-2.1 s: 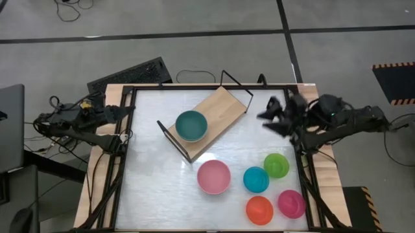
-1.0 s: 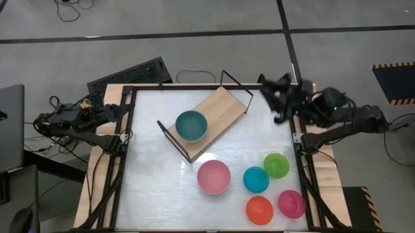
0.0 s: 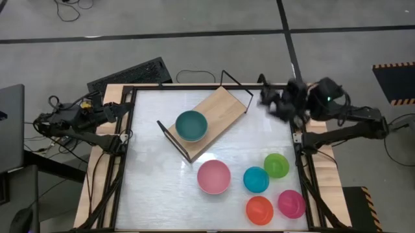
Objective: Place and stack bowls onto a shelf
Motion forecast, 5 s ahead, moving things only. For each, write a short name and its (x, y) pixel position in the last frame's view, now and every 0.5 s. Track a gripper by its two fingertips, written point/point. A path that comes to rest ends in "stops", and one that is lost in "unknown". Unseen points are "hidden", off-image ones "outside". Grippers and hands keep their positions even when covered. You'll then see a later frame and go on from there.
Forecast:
robot's left gripper: (134, 103)/(135, 104) (135, 105)/(136, 106) (136, 106)/(136, 107) (137, 111)/(138, 113) (138, 113)/(138, 115) (138, 114)/(139, 116) stops
robot's right gripper: (265, 115)/(257, 106) (249, 149)/(242, 141) (225, 158)/(224, 152) (217, 168)/(220, 164) (229, 164)/(233, 161) (225, 165)/(229, 161) (223, 168)/(226, 164) (224, 164)/(226, 163) (226, 168)/(232, 163) stops

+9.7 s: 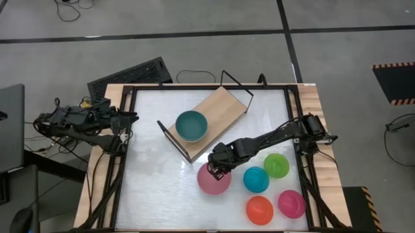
large pink bowl: (214, 178) (216, 177) (216, 174) (205, 161) (197, 147) (193, 115) (194, 120) stops
robot's right gripper: (222, 168)/(226, 164) (223, 168)/(229, 163) (229, 165)/(229, 165) (215, 155)/(216, 154) (206, 136)/(207, 136) (204, 110)/(205, 110) (206, 112)/(207, 111) (205, 112)/(206, 112) (202, 112)/(205, 110) (198, 106)/(203, 103) (200, 108)/(200, 108)

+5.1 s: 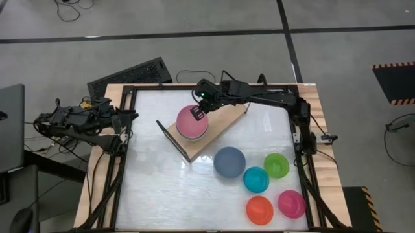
large blue-grey bowl: (230, 162) (230, 162) (230, 162) (230, 162) (230, 162) (230, 162) (230, 162) (228, 164) (224, 153) (206, 128) (195, 118)
robot's right gripper: (200, 107)/(200, 107) (200, 106)/(200, 106) (199, 112)/(200, 112) (199, 125)/(200, 124) (197, 136)/(198, 134) (231, 143)/(234, 139) (236, 154)/(243, 146) (240, 153)/(241, 152) (240, 146)/(241, 145) (218, 113)/(218, 113) (205, 111)/(206, 110)

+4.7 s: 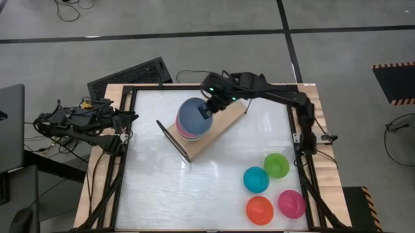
robot's left gripper: (136, 113)/(139, 116) (136, 113)/(139, 116) (135, 113)/(138, 116) (135, 113)/(138, 116) (135, 114)/(138, 116) (135, 113)/(138, 115) (134, 110)/(137, 112) (133, 108)/(136, 109) stops
robot's right gripper: (208, 109)/(209, 108) (206, 112)/(206, 112) (204, 112)/(208, 109) (189, 96)/(193, 93) (192, 102)/(193, 101) (212, 98)/(212, 98) (238, 92)/(238, 92) (210, 103)/(210, 103) (203, 111)/(203, 111) (204, 111)/(204, 111) (221, 119)/(222, 118)

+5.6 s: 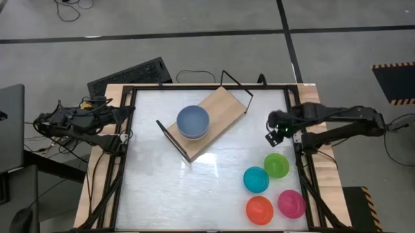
small lime green bowl: (276, 166) (276, 166) (276, 166) (273, 164) (262, 153) (244, 131) (226, 112) (223, 107) stops
small turquoise bowl: (256, 180) (256, 180) (256, 180) (253, 181) (248, 183) stops
robot's right gripper: (273, 139)/(280, 135) (273, 154)/(279, 148) (277, 155)/(283, 148) (275, 156)/(279, 152) (272, 150)/(272, 150) (250, 122)/(250, 122) (231, 104)/(231, 104) (230, 101)/(232, 100) (230, 99)/(236, 96) (254, 149)/(261, 144) (254, 173)/(261, 170)

